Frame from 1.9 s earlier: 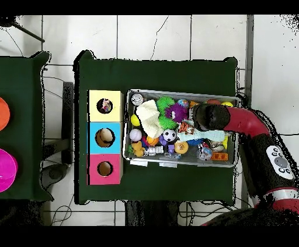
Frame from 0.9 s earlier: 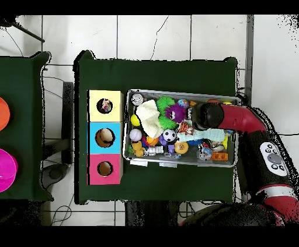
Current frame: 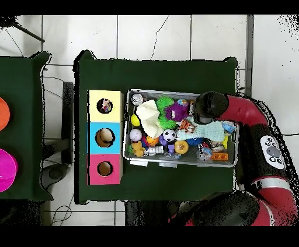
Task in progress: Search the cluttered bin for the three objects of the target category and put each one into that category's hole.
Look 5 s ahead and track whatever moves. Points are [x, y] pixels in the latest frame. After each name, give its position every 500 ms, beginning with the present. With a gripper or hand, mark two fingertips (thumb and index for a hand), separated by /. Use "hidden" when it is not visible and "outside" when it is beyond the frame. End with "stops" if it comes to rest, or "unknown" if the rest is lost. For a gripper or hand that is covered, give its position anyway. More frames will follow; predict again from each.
gripper: [195, 112]/[195, 112] [188, 109]/[188, 109] [182, 107]/[182, 107] [194, 110]/[194, 110] [208, 113]/[208, 113] [206, 114]/[216, 116] [207, 114]/[216, 115] [203, 110]/[212, 111] [206, 110]/[212, 111] [209, 110]/[209, 110] [208, 111]/[208, 111]

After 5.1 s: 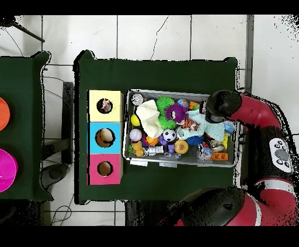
light blue cloth: [205, 124] [200, 124] [193, 122] [183, 125] [175, 128] [165, 129] [155, 130] [158, 131] [169, 128] [172, 127] [173, 127]
striped tiger toy: [190, 124] [185, 126] [180, 128] hidden hidden hidden [170, 133] hidden [164, 130] stops
human hand: outside outside outside outside outside outside outside outside [4, 30]/[5, 38] [5, 57]/[5, 66] [5, 73]/[5, 83]
gripper: [208, 111]/[208, 111] [200, 112]/[200, 112] [189, 108]/[190, 108] [175, 114]/[176, 114] [166, 119]/[167, 119] [157, 120]/[157, 120] [147, 120]/[148, 120] [161, 122]/[162, 122] [177, 118]/[177, 118] stops

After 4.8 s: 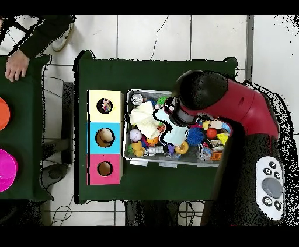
light blue cloth: [171, 127] [175, 128] [184, 130] [206, 135] [201, 132] stops
pink bowl: [2, 170] [2, 170] [2, 170] [2, 170] [1, 158] [1, 158] [0, 149] [1, 133] [7, 93] [11, 66] hidden
orange bowl: [1, 114] [1, 114] [1, 114] hidden [5, 103] [1, 117] [1, 115] [4, 99] hidden hidden hidden
human hand: [7, 68]/[6, 77] [3, 86]/[3, 95] [0, 99]/[1, 107] outside outside outside [0, 168]/[1, 175] [5, 151]/[8, 156] [13, 113]/[14, 117] [19, 87]/[18, 92] outside
gripper: [178, 117]/[179, 117] [178, 118]/[179, 119] [191, 120]/[192, 120] [213, 127]/[213, 127] [212, 127]/[223, 132] [209, 124]/[219, 129] [206, 119]/[216, 124] [200, 112]/[210, 116] [190, 111]/[200, 115] [180, 110]/[189, 114] [175, 110]/[185, 114]

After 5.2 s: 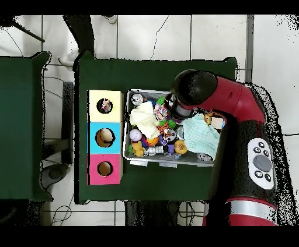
gripper: [174, 109]/[183, 113] [168, 110]/[177, 114] [169, 103]/[178, 107] [172, 96]/[181, 100] [171, 95]/[180, 99] [168, 89]/[177, 92] [162, 84]/[172, 87] [159, 83]/[169, 86] [159, 84]/[168, 88] [160, 86]/[169, 90] [156, 93]/[165, 97]

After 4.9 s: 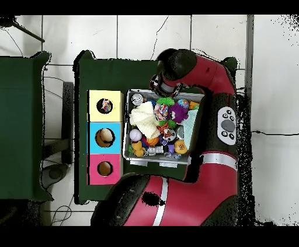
gripper: [157, 91]/[166, 95] [154, 98]/[163, 101] [152, 103]/[161, 107] [156, 106]/[164, 110] [163, 107]/[172, 111] [166, 103]/[174, 106] [165, 103]/[173, 107] [164, 102]/[172, 106] [160, 100]/[168, 104] [156, 100]/[164, 104] [152, 108]/[160, 112]

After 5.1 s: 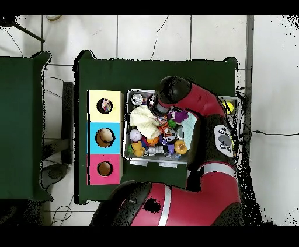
multicoloured patterned ball: [161, 116] [162, 117] [164, 117] [164, 117] [164, 117] [164, 117] [167, 117] [176, 120] [177, 118] [166, 112] [158, 109]
gripper: [152, 108]/[160, 112] [155, 108]/[163, 112] [160, 109]/[167, 113] [163, 111]/[167, 113] [166, 111]/[166, 111] [167, 112]/[167, 112] [173, 112]/[173, 112] [180, 115]/[180, 115] [181, 110]/[181, 110] [172, 104]/[172, 104] [161, 98]/[161, 98]

